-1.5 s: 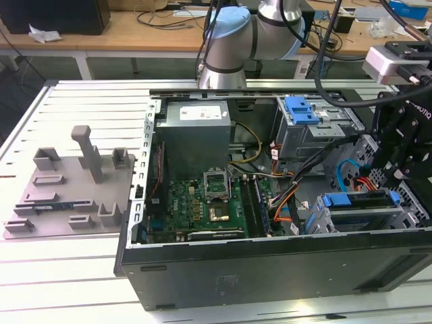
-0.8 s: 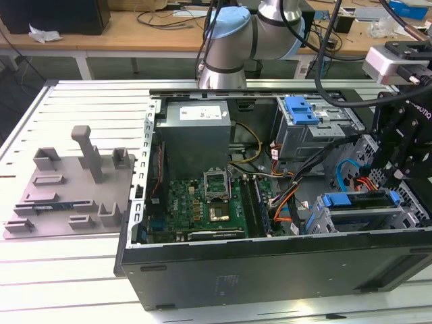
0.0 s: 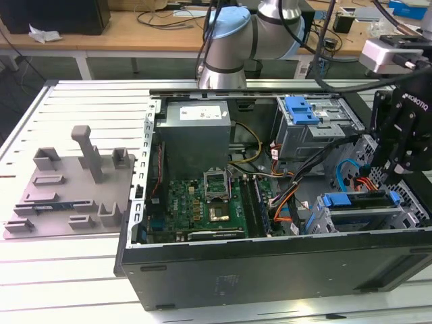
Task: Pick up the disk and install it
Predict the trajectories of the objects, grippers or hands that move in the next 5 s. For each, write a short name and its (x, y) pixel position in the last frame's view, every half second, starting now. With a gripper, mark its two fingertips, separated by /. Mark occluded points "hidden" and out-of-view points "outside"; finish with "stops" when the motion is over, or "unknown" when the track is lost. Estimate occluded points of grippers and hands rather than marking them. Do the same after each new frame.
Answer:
gripper: (376, 165)/(389, 180) (376, 163)/(389, 177) (373, 158)/(386, 170) (367, 157)/(380, 169) (362, 158)/(375, 170) (361, 159)/(373, 170) (362, 163)/(370, 171) (363, 165)/(371, 174) (362, 167)/(370, 175) (364, 171)/(366, 173) (364, 171)/(366, 173)

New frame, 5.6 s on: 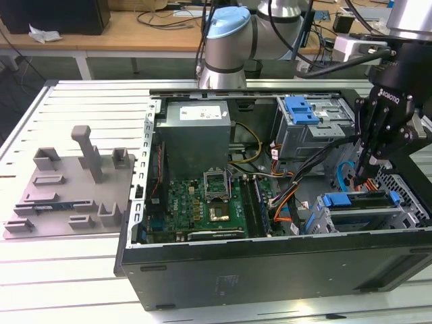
gripper: (364, 172)/(366, 175) (365, 176)/(367, 178) (367, 179)/(369, 182) (367, 180)/(369, 183) (367, 181)/(369, 184) (367, 181)/(369, 184) (367, 181)/(369, 184) (369, 181)/(370, 185) (370, 183)/(372, 186) stops

